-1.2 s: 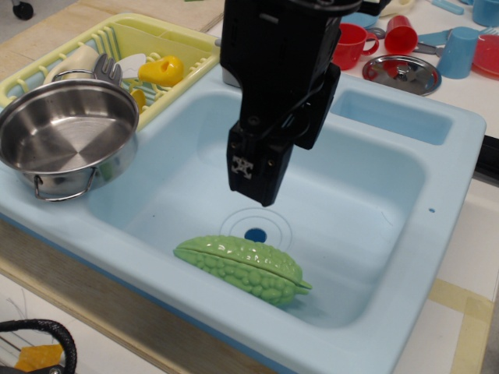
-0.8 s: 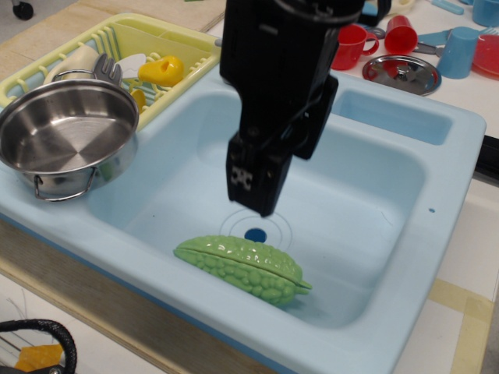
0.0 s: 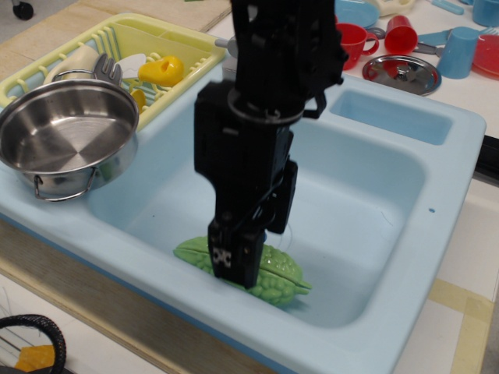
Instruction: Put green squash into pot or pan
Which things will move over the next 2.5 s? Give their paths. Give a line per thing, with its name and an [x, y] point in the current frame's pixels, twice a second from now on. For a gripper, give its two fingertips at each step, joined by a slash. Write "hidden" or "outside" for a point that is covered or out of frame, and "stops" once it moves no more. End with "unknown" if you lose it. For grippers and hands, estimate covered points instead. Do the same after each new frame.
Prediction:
green bumpy squash: [243, 268] [242, 266] [236, 259] [193, 134] [125, 90] [66, 72]
black robot gripper: [238, 283]/[272, 231] [244, 298]/[268, 251] [253, 297]/[264, 253] [206, 177]/[225, 138] [134, 132]/[157, 97] [73, 111]/[97, 79]

